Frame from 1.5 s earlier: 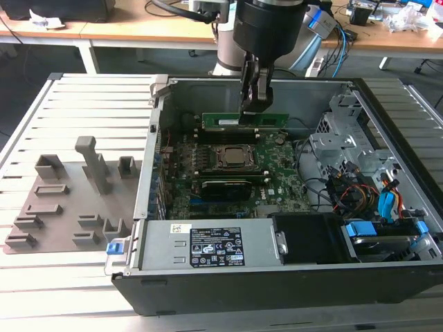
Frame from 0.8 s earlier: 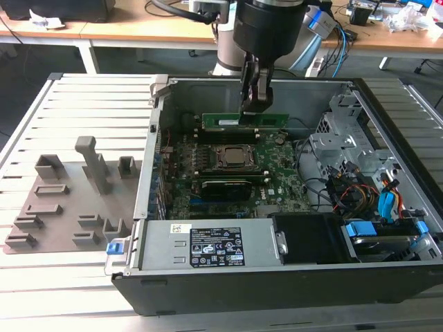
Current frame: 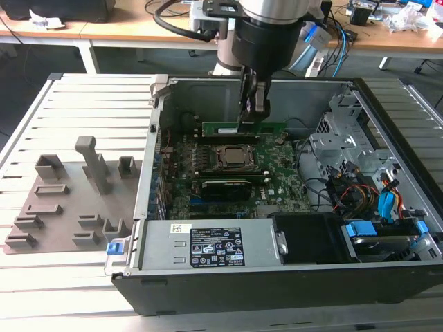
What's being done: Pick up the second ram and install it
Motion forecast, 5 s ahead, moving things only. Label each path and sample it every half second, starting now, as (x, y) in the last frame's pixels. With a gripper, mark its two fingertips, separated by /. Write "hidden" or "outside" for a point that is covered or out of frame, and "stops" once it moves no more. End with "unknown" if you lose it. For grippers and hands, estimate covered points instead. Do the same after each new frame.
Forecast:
green RAM stick: (244, 129) (243, 132) (242, 135) (241, 138) (240, 141) (239, 144) (238, 146) (238, 149) (237, 151) (237, 154) (236, 157)
black robot gripper: (244, 131)/(244, 127) (243, 135)/(243, 130) (242, 138)/(242, 134) (242, 141)/(242, 137) (241, 143)/(241, 139) (240, 146)/(240, 142) (239, 148)/(239, 144) (238, 151)/(238, 147) (238, 153)/(238, 149) (237, 156)/(237, 152) (237, 159)/(237, 154)

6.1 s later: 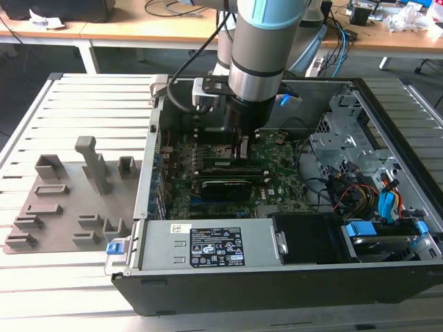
green RAM stick: (235, 163) (235, 164) (234, 166) (234, 168) stops

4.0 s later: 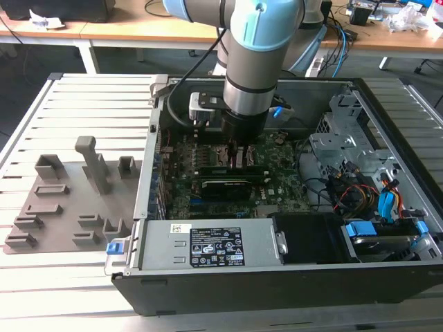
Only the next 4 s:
black robot gripper: (233, 173)/(233, 169) (233, 170)/(233, 164) (233, 166)/(233, 159) (233, 159)/(234, 152) (236, 156)/(236, 149) (239, 157)/(240, 150) (243, 157)/(243, 150) (247, 157)/(247, 150) (249, 157)/(249, 150)

